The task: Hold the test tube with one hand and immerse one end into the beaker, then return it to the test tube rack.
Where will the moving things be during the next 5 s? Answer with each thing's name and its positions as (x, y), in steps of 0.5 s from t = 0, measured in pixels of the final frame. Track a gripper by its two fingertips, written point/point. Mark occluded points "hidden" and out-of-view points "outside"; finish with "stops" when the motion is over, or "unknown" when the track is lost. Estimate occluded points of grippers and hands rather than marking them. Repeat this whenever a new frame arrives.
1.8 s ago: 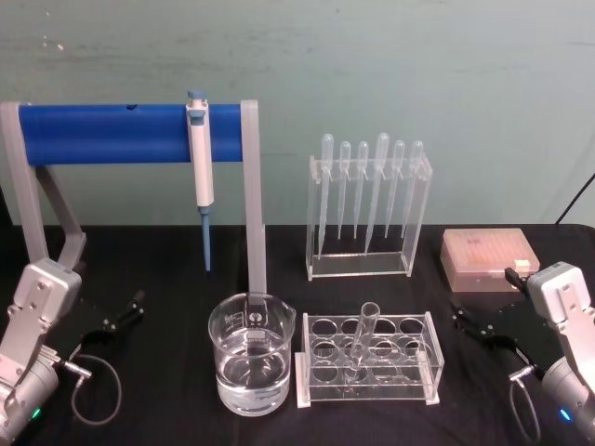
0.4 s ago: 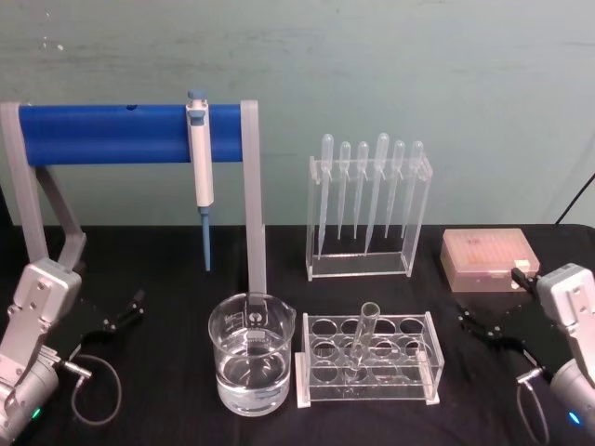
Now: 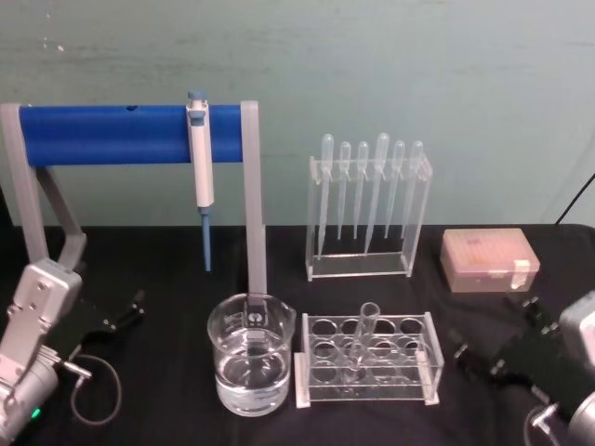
glass test tube: (361, 343) (361, 343) (361, 343) (361, 343) (361, 341) (364, 330) (368, 310) (370, 288) (349, 259) (298, 249) (263, 266)
robot's right gripper: (453, 338)/(503, 300) (384, 382)/(430, 331) (344, 351)/(394, 304) (328, 333)/(370, 296) (344, 318)/(363, 302) (352, 302)/(365, 292) (359, 272)/(372, 262) (361, 252)/(374, 244) (344, 215)/(357, 205) (278, 207)/(291, 196) (232, 225)/(245, 214)

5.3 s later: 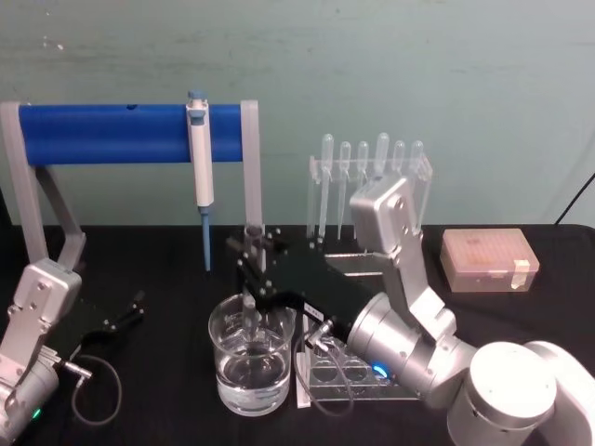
glass test tube: (252, 282) (254, 309) (255, 317) stops
robot's right gripper: (234, 247)/(246, 237) (236, 281)/(248, 271) stops

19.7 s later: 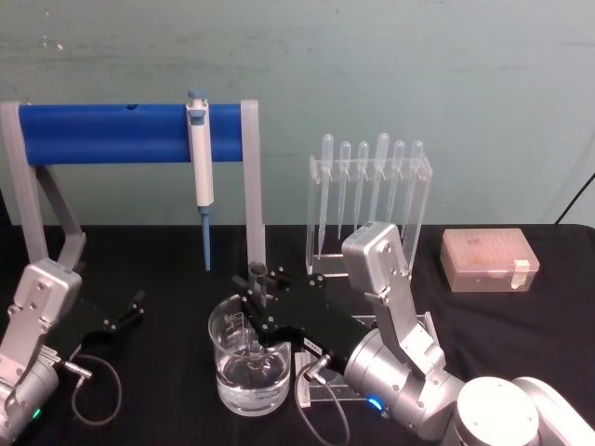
glass test tube: (256, 316) (256, 316) (256, 316) (256, 316) (256, 316) (256, 316) (256, 316) (257, 306) (277, 245) (329, 233) (356, 269)
robot's right gripper: (239, 283)/(251, 273) (239, 283)/(251, 273) (239, 283)/(251, 273) (239, 283)/(251, 273) (239, 283)/(251, 273) (239, 283)/(251, 273) (239, 283)/(251, 273) (239, 279)/(251, 269) (256, 199)/(270, 189) (327, 177)/(341, 167) (345, 231)/(359, 222)

